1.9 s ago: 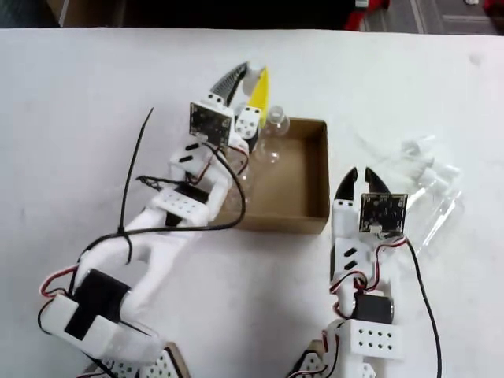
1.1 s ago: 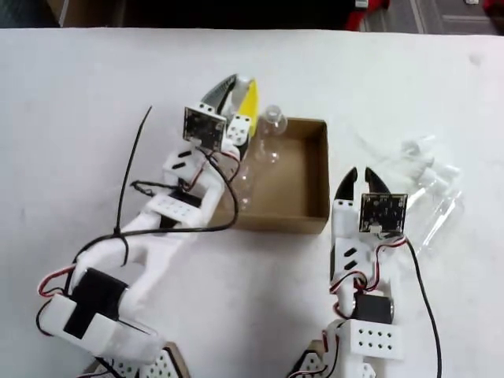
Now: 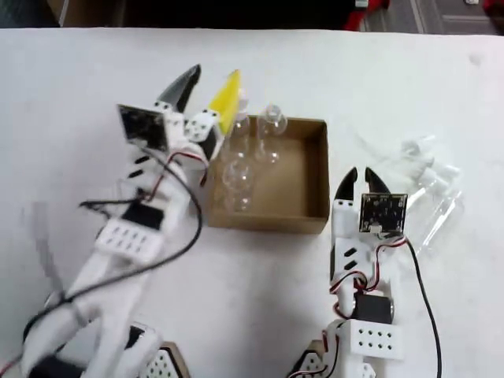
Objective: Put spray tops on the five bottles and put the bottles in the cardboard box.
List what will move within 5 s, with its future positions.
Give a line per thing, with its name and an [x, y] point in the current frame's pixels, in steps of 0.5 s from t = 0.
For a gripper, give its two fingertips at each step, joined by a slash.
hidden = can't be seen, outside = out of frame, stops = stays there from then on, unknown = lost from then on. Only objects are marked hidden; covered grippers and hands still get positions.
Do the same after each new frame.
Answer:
white spray top: hidden [184, 163] [184, 163] [184, 163] [184, 163] [184, 163] [182, 161] [172, 145] hidden hidden hidden
left gripper: [200, 64]/[239, 69] [142, 118]/[179, 114] [153, 130]/[185, 137] [164, 142]/[191, 160] [171, 143]/[198, 161] [173, 150]/[198, 168] [178, 154]/[192, 165] [171, 138]/[181, 147] [162, 97]/[177, 101] [172, 75]/[193, 78] [191, 74]/[217, 77]

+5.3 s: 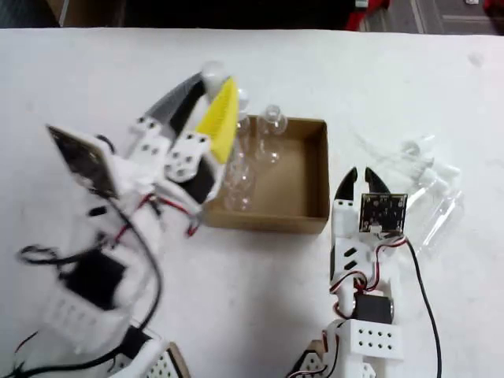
white spray top: [213, 81] [262, 43] [276, 35] [276, 43] [276, 51] [276, 59] [276, 65] [275, 79] [272, 100] stops
left gripper: [203, 72]/[232, 76] [254, 34]/[280, 38] [268, 22]/[291, 24] [269, 29]/[292, 32] [271, 37]/[293, 40] [272, 44]/[293, 48] [271, 51]/[291, 55] [273, 54]/[298, 61] [275, 54]/[307, 64] [233, 53]/[269, 57] [150, 80]/[189, 75]

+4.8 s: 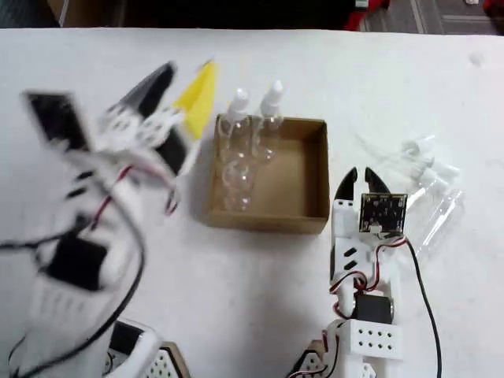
left gripper: [173, 62]/[213, 60] [116, 106]/[153, 97] [143, 134]/[174, 131] [165, 157]/[189, 157] [173, 165]/[191, 166] [173, 165]/[191, 166] [174, 165]/[193, 166] [177, 165]/[195, 167] stops
right gripper: [355, 167]/[367, 167] [355, 167]/[367, 167] [356, 166]/[367, 166] [356, 166]/[368, 166] [366, 162]/[378, 162] [389, 156]/[402, 157] [413, 150]/[428, 154] [421, 159]/[443, 170] [425, 165]/[450, 180] [423, 169]/[445, 183] [420, 162]/[439, 174]

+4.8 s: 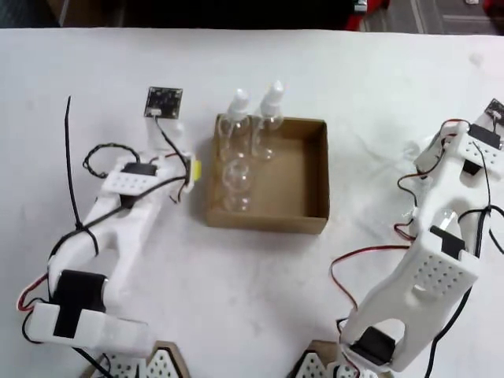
clear plastic bottle: [408, 203] [401, 188] [393, 173] [382, 159] [357, 145] [332, 131] [323, 132] [314, 130] stops
right gripper: [422, 171]/[442, 184] [416, 148]/[436, 159] [410, 125]/[430, 133] [398, 106]/[419, 111] [364, 103]/[385, 104] [329, 101]/[351, 97] [318, 102]/[339, 98] [306, 100]/[325, 97] [305, 99]/[322, 97] [305, 101]/[322, 99] [304, 104]/[324, 101]

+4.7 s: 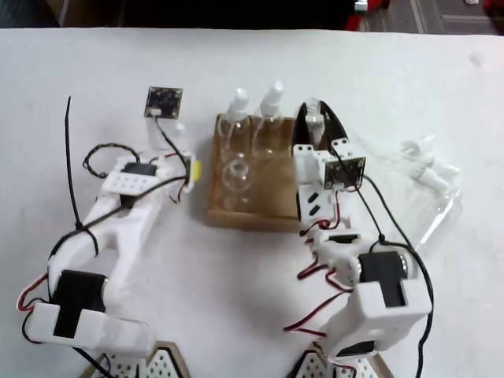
clear plastic bottle: [311, 131] [311, 133] [310, 135] [310, 136] [306, 136] [302, 137] stops
right gripper: [304, 102]/[321, 100] [304, 104]/[326, 101] [305, 106]/[330, 103] [305, 108]/[335, 104] [302, 106]/[345, 103] [343, 91]/[392, 98] [387, 100]/[430, 112] [411, 132]/[446, 139] [436, 164]/[463, 167] [446, 180]/[472, 189] [446, 182]/[475, 199]

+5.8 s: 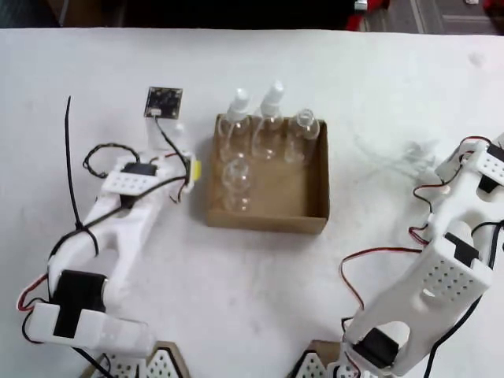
clear plastic bottle: [442, 211] [441, 209] [444, 199] [434, 186] [398, 189] [364, 205] [346, 184] [319, 167] [308, 170] [302, 170] [299, 169]
right gripper: [446, 180]/[471, 197] [447, 179]/[467, 193] [455, 163]/[473, 176] [454, 136]/[472, 147] [417, 130]/[437, 138] [378, 134]/[400, 139] [359, 127]/[378, 128] [322, 124]/[341, 120] [301, 132]/[320, 127] [290, 135]/[308, 130] [285, 136]/[302, 131]

